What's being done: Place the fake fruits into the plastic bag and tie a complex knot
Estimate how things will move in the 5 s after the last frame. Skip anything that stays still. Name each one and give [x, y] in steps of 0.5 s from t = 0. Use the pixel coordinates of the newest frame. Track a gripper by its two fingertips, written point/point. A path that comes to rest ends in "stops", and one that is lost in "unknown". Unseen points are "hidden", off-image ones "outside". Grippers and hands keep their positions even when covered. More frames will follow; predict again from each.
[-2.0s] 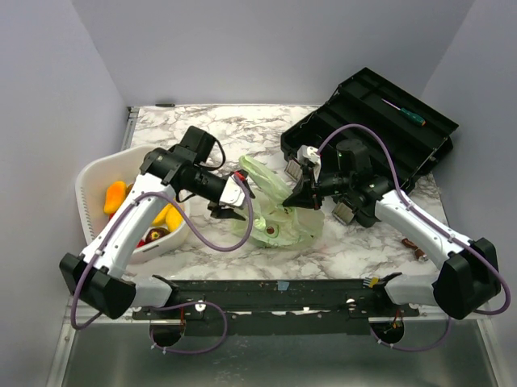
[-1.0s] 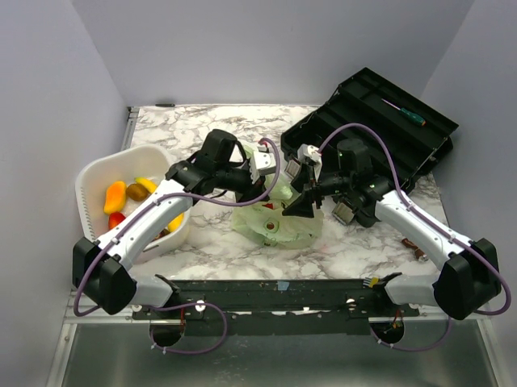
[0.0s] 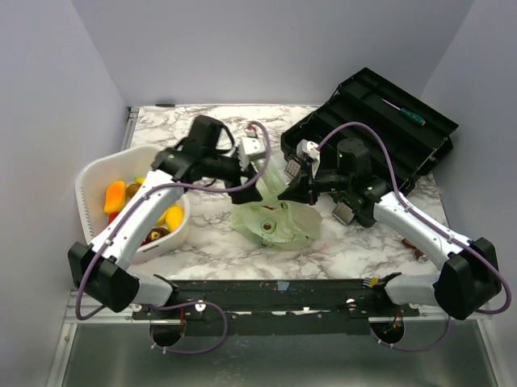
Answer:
light green plastic bag: [275, 214] [275, 213] [275, 214] [275, 215] [273, 217] [269, 218] [268, 219] [270, 219] [269, 223] [262, 229] [255, 229]
robot's left gripper: [259, 179]/[264, 199] [233, 135]/[238, 165] [253, 151]/[252, 165] [247, 185]/[247, 186] [269, 222]/[270, 223] [269, 197]/[269, 197] [268, 196]/[268, 196] [267, 199]/[268, 199] [272, 204]/[272, 204] [280, 203]/[280, 203] [279, 206]/[279, 206]
robot's right gripper: [278, 196]/[278, 196] [280, 201]/[280, 200] [281, 204]/[281, 204] [280, 190]/[281, 189] [279, 184]/[280, 183] [265, 205]/[265, 205] [262, 215]/[269, 200] [290, 171]/[298, 166] [280, 215]/[289, 205] [259, 219]/[263, 207] [263, 216]/[269, 200]

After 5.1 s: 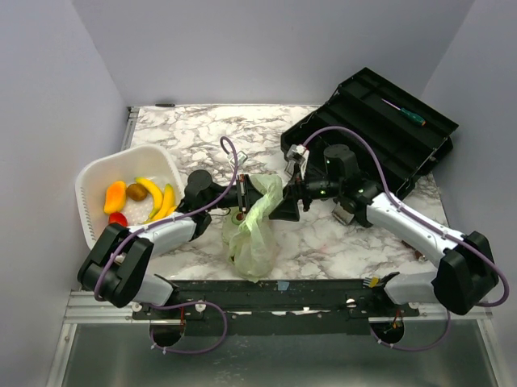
robot's left gripper: [279, 206]/[279, 206] [279, 207]/[279, 207] [280, 209]/[280, 209] [278, 205]/[278, 205] [280, 206]/[280, 206] [281, 208]/[281, 208] [279, 206]/[280, 206] [280, 205]/[280, 205] [279, 204]/[279, 204] [274, 201]/[274, 200] [235, 189]/[240, 192]
robot's right gripper: [269, 215]/[275, 200] [275, 208]/[278, 201] [263, 201]/[265, 193] [283, 214]/[286, 205] [276, 208]/[278, 203] [271, 199]/[271, 197] [278, 212]/[280, 200] [277, 217]/[279, 210] [274, 212]/[274, 210] [276, 215]/[276, 214] [278, 213]/[278, 213]

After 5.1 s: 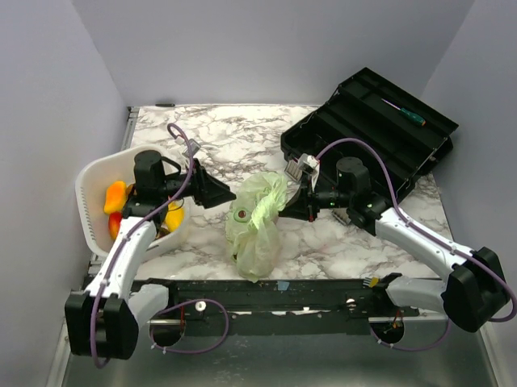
light green plastic bag: [256, 226] [256, 226] [256, 226] [257, 225] [260, 223] [261, 223] [261, 221] [262, 214] [266, 207] stops
robot's left gripper: [231, 188]/[237, 195] [242, 213]/[246, 230] [253, 213]/[257, 227] [238, 210]/[238, 211] [227, 210]/[227, 210] [239, 217]/[239, 217] [240, 214]/[240, 214] [229, 191]/[230, 191] [211, 182]/[212, 182] [210, 173]/[211, 173] [209, 173]/[209, 173]
robot's right gripper: [278, 213]/[279, 213] [279, 212]/[279, 212] [279, 212]/[279, 212] [299, 201]/[300, 201] [308, 211]/[308, 210] [304, 224]/[308, 210] [296, 215]/[298, 206] [305, 199]/[305, 199] [315, 205]/[316, 204] [324, 213]/[324, 212] [326, 226]/[330, 213]

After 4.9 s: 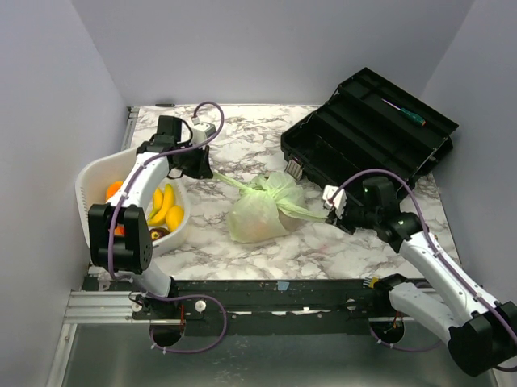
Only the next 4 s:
light green plastic bag: [264, 207] [261, 206] [260, 205] [257, 201] [253, 198] [252, 195] stops
robot's left gripper: [211, 174]/[211, 175] [200, 164]/[217, 180] [230, 171]/[233, 188] [220, 168]/[221, 168] [214, 172]/[214, 172] [204, 174]/[205, 175] [205, 176]/[220, 186] [190, 146]/[214, 161] [181, 175]/[206, 183]
robot's right gripper: [326, 221]/[328, 217] [316, 233]/[322, 208] [300, 221]/[302, 215] [313, 211]/[313, 210] [312, 200]/[312, 199] [302, 175]/[302, 174] [303, 175]/[315, 159] [314, 163]/[338, 143] [339, 168]/[365, 162]

